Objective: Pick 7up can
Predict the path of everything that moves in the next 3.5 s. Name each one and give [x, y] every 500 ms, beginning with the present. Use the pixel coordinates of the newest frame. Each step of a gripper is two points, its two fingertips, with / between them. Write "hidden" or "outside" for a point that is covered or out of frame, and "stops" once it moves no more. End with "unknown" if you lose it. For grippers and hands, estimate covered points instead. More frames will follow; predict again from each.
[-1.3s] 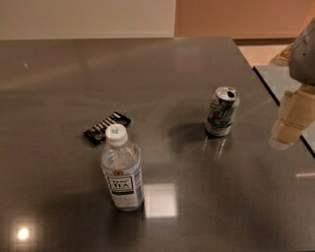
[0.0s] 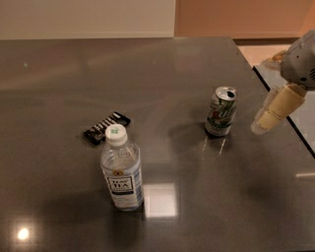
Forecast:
7up can: [222, 112] [222, 112] [222, 112] [222, 112] [222, 112] [222, 111] [228, 95] [233, 79]
robot gripper: [256, 130]/[263, 64] [244, 130]/[250, 70] [237, 129]/[243, 73] [230, 129]/[236, 75] [221, 123]/[226, 83] [215, 115]/[219, 89] [221, 97]/[226, 71] [226, 80]/[233, 53]

